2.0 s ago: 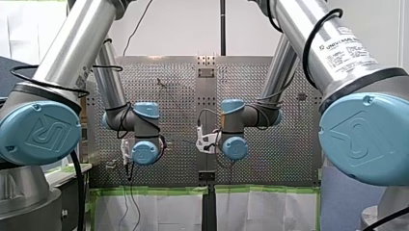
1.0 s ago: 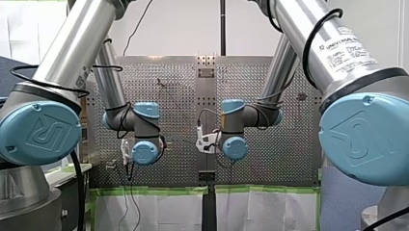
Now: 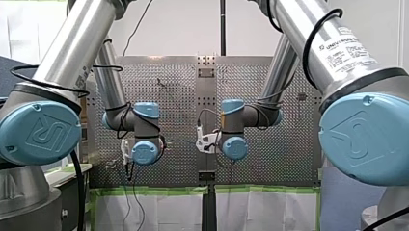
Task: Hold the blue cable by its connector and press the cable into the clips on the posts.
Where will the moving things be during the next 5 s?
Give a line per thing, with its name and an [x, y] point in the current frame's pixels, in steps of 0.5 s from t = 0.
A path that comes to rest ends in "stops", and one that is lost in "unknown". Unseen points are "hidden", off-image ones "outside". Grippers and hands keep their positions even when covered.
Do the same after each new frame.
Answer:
blue cable with connector: [147, 174] [147, 174] [147, 174] [147, 174] [147, 174] [146, 176] [145, 178] [144, 181] [144, 181] [142, 174] [141, 165]
robot's left gripper: [161, 141] [161, 141] [161, 141] [161, 141] [161, 141] [158, 149] [158, 153] [158, 153] [157, 154] [151, 142] [147, 126]
robot's right gripper: [218, 137] [218, 137] [218, 137] [218, 137] [218, 137] [218, 137] [218, 137] [215, 156] [216, 159] [208, 137] [203, 113]

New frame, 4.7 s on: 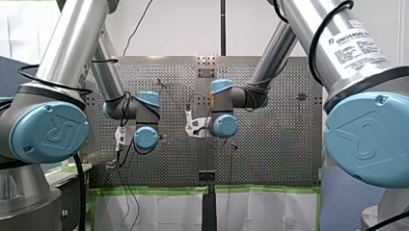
blue cable with connector: [142, 170] [141, 162] [139, 157] [138, 152] [136, 148] [135, 147] [136, 145] [138, 144] stops
robot's left gripper: [152, 134] [144, 122] [145, 105] [148, 96] [143, 97] [141, 96] [143, 89] [143, 80] [141, 75] [146, 78] [151, 81]
robot's right gripper: [205, 126] [202, 109] [198, 103] [195, 99] [192, 91] [192, 88] [190, 84] stops

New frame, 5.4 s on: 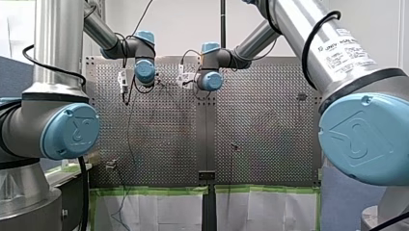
robot's left gripper: [150, 81] [151, 82] [151, 84] [150, 86] [151, 88] [152, 87] [148, 91] [149, 87] [147, 89] [152, 78] [154, 78]
robot's right gripper: [191, 83] [192, 85] [195, 85] [199, 84] [201, 87] stops

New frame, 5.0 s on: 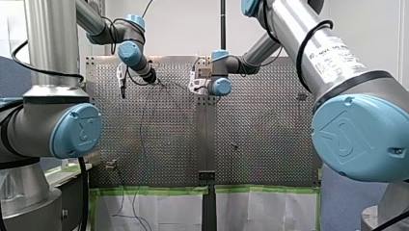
robot's left gripper: [154, 78] [156, 77] [161, 76] [166, 77] [169, 80] [170, 79] [169, 82] [170, 80] [169, 80] [170, 79] [175, 81]
robot's right gripper: [202, 88] [202, 89] [202, 89] [201, 89] [201, 89] [201, 89] [202, 89] [203, 89] [203, 89] [203, 90] [209, 99]

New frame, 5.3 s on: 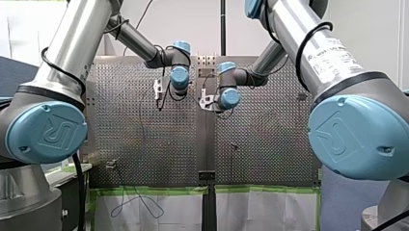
blue cable with connector: [149, 142] [149, 139] [153, 137] [154, 136] [155, 135] [158, 135] [160, 136] [162, 136] [163, 136] stops
robot's left gripper: [183, 91] [192, 100] [195, 106] [204, 123] [209, 134] [215, 145] [222, 148] [225, 151] [225, 150] [227, 154] [226, 150]
robot's right gripper: [216, 108] [227, 115] [233, 125] [241, 133] [246, 136] [252, 144] [252, 151] [250, 150] [253, 149] [258, 149] [262, 147]

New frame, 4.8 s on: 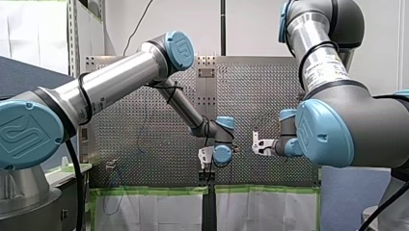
robot's right gripper: [261, 148] [263, 147] [264, 146] [264, 143] [265, 144] [267, 146] [266, 144] stops

